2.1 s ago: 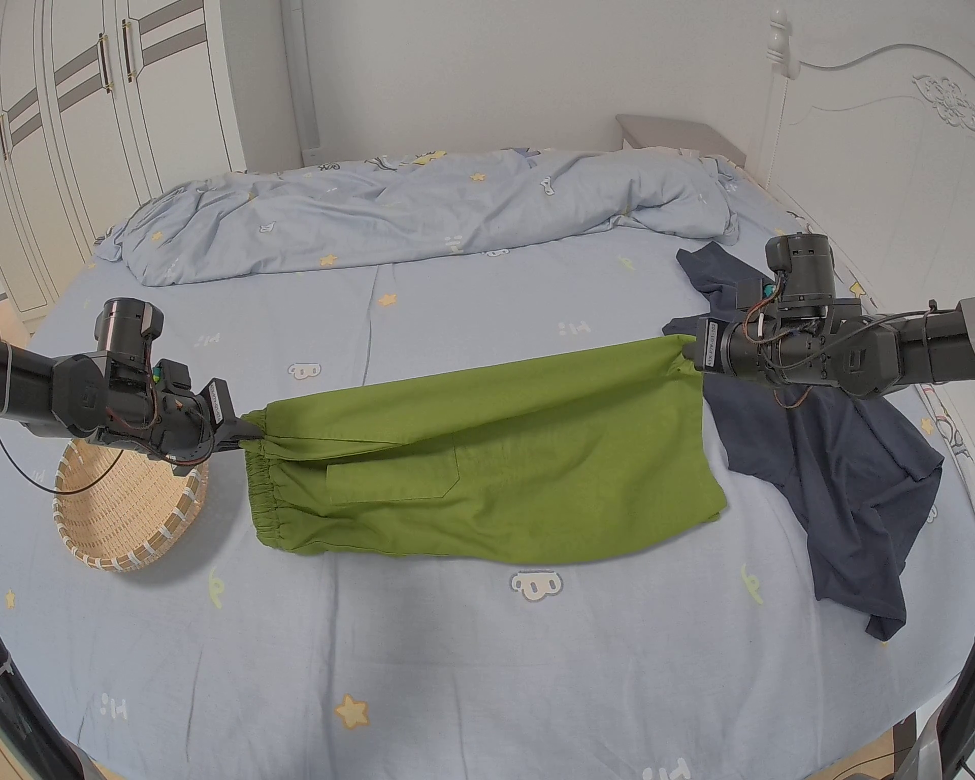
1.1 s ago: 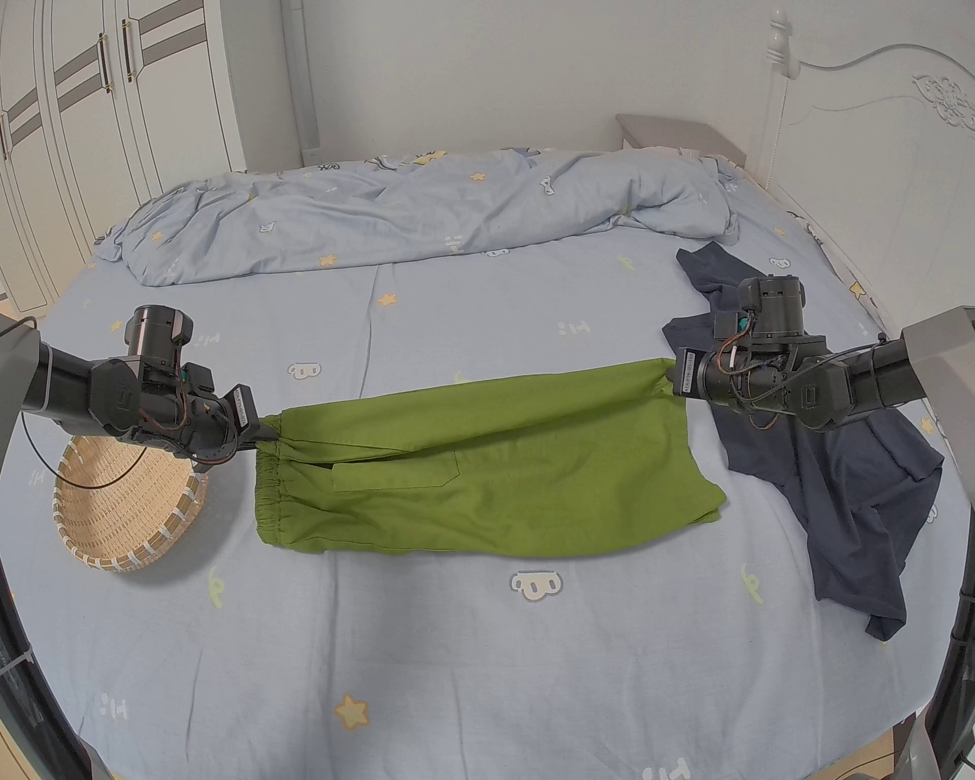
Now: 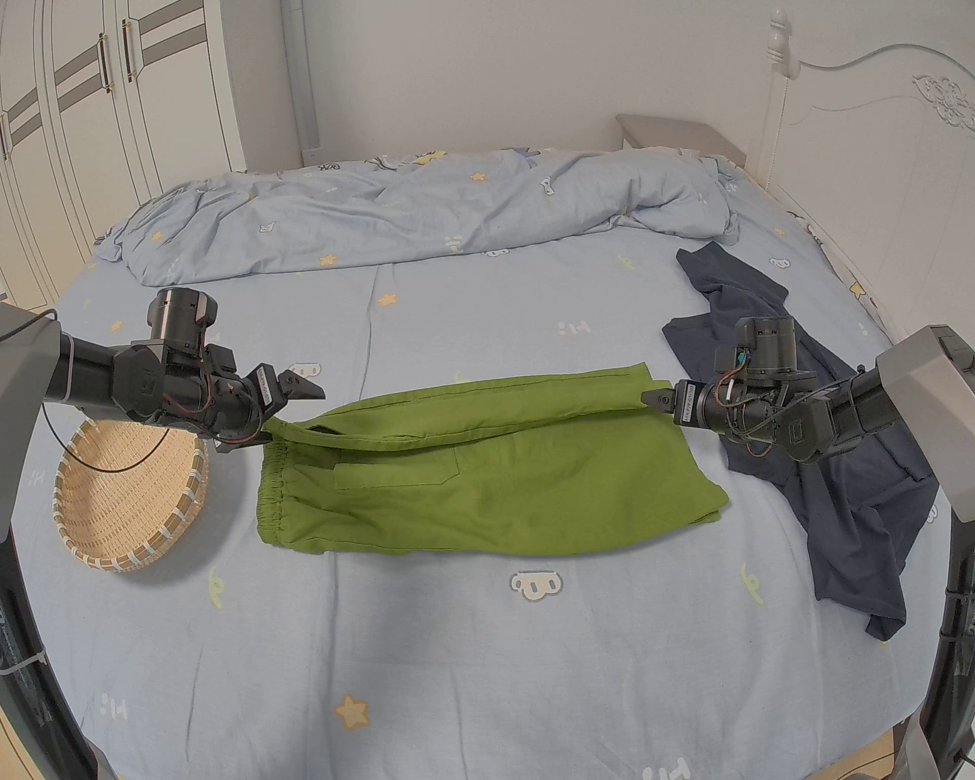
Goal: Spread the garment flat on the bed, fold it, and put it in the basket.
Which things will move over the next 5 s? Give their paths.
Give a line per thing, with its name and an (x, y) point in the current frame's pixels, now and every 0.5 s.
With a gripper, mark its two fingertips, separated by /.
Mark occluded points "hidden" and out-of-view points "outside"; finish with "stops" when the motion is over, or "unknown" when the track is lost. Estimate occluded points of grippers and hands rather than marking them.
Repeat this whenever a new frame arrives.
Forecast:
green shorts: (489, 465) (486, 457) (486, 457) (486, 457) (486, 457) (485, 458) (480, 455) (473, 450) stops
robot's left gripper: (272, 433)/(323, 395) (290, 401)/(335, 358) (289, 399)/(336, 354) (262, 456)/(305, 422) (281, 478)/(323, 449) (298, 482)/(325, 459) (301, 455)/(307, 449) (290, 432)/(295, 426) stops
robot's right gripper: (646, 397)/(701, 405) (661, 389)/(714, 402) (677, 387)/(721, 414) (676, 390)/(715, 419) (668, 401)/(708, 429) (668, 402)/(707, 430) (668, 414)/(709, 440) (652, 452)/(695, 472) (645, 468)/(688, 487) (642, 473)/(683, 491) (665, 476)/(669, 477)

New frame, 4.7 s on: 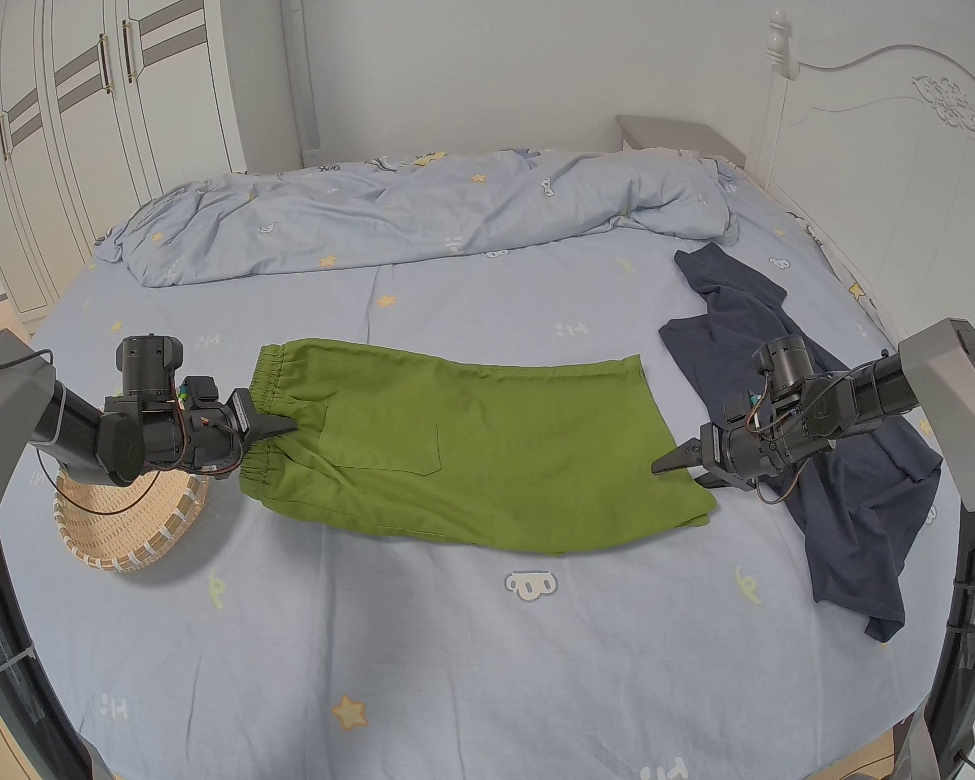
green shorts: (469, 448) (471, 451) (471, 483) (468, 557) (461, 600) (437, 599) (418, 595) (442, 590) (483, 598) (508, 610) (516, 616)
robot's left gripper: (287, 430)/(293, 424) (287, 430)/(293, 424) (273, 466)/(279, 461) (246, 555)/(253, 551) (237, 585)/(244, 581) (216, 569)/(223, 567) (198, 546)/(206, 544) (270, 513)/(282, 510) (457, 523)/(475, 520) (519, 560)/(537, 559) (553, 583)/(577, 582)
robot's right gripper: (653, 472)/(687, 488) (667, 471)/(670, 472) (689, 476)/(693, 478) (707, 592)/(711, 593) (705, 641)/(716, 641) (702, 585)/(750, 587) (725, 561)/(772, 565) (730, 557)/(777, 561) stops

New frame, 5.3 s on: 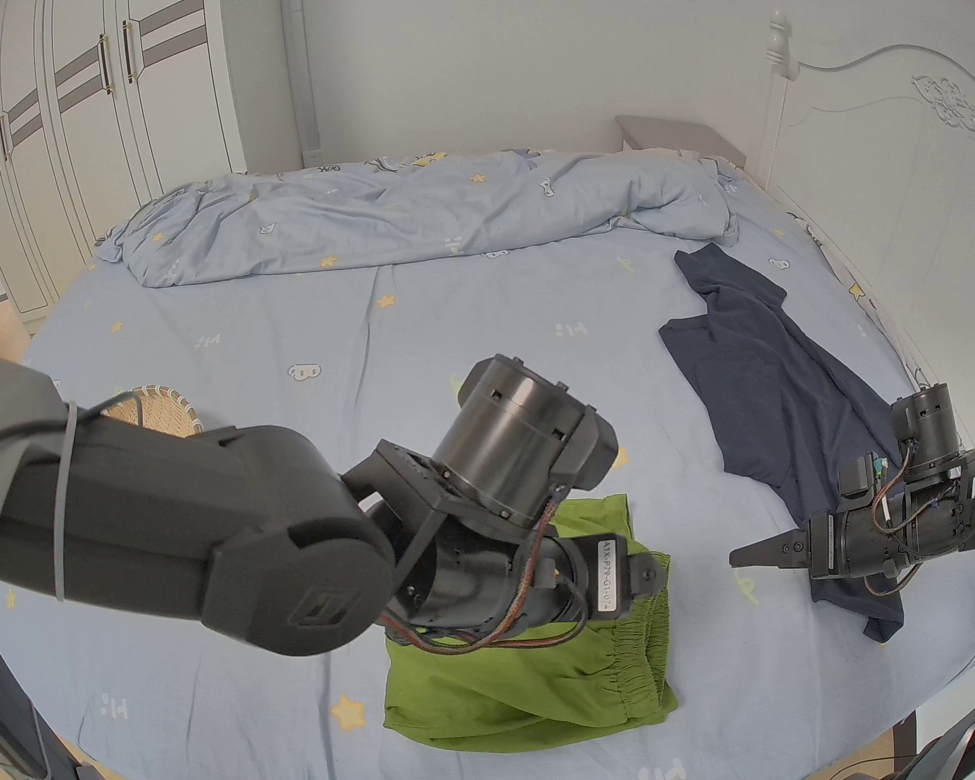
green shorts: (521, 620) (521, 620) (521, 620) (523, 621) (526, 624) (489, 618) (410, 605) (377, 591) (372, 562) (366, 533) (345, 509)
robot's left gripper: (544, 584)/(655, 576) (467, 557)/(560, 520) (374, 568)/(431, 540) (436, 604)/(497, 587) (466, 625)/(527, 615) (444, 621)/(451, 621) (361, 600)/(368, 599) (347, 604)/(354, 604) (368, 631)/(376, 632) (390, 602)/(399, 605) (325, 448)/(334, 452)
robot's right gripper: (733, 559)/(780, 563) (734, 555)/(781, 558) (740, 548)/(785, 551) (740, 549)/(786, 552) (739, 552)/(785, 554) (738, 553)/(784, 555) (723, 521)/(770, 526) (727, 536)/(773, 540) (728, 536)/(774, 539) (730, 534)/(775, 536) (733, 531)/(779, 532)

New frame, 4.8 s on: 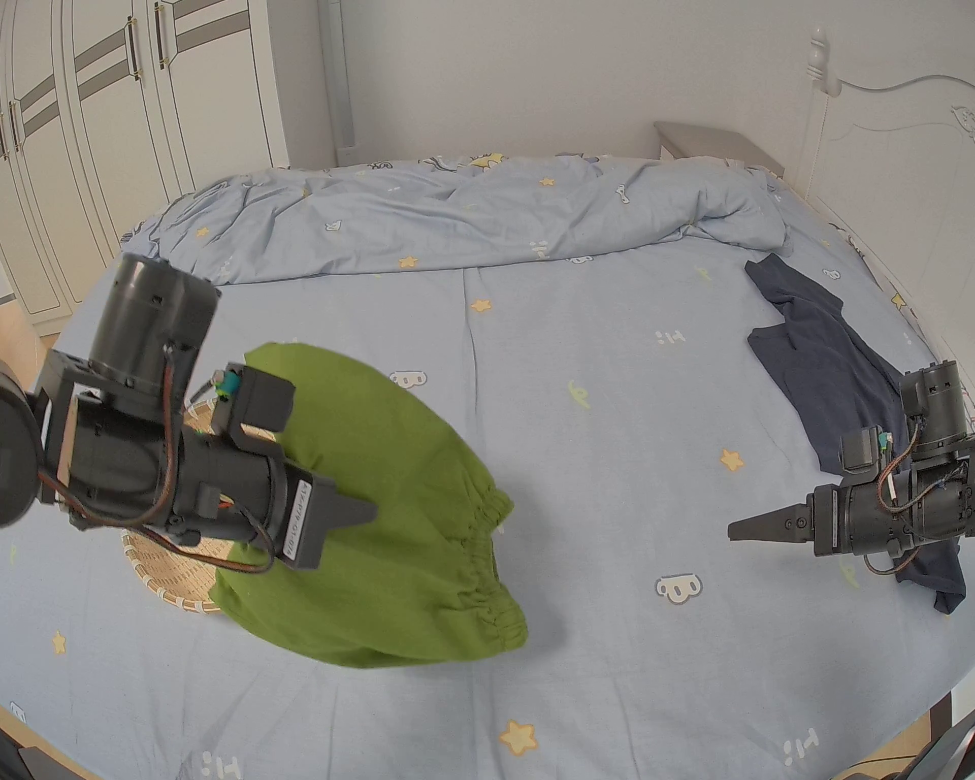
green shorts: (363, 515) (319, 501) (276, 487) (233, 474) (231, 472) stops
robot's left gripper: (365, 503)/(374, 507) (254, 355)/(261, 356) (196, 388)/(202, 388) (188, 488)/(194, 487) (190, 483)/(195, 482) (160, 480)/(213, 466) (115, 414)/(171, 395) (145, 410)/(209, 383) (34, 522)/(85, 517) (4, 652)/(57, 657) (40, 659)/(105, 688)
robot's right gripper: (731, 533)/(777, 534) (736, 530)/(781, 530) (740, 525)/(785, 525) (739, 529)/(783, 527) (744, 522)/(787, 520) (750, 514)/(792, 513) (754, 508)/(796, 507) (776, 510)/(815, 496) (882, 558)/(913, 514) (916, 659)/(946, 596) (876, 711)/(921, 653)

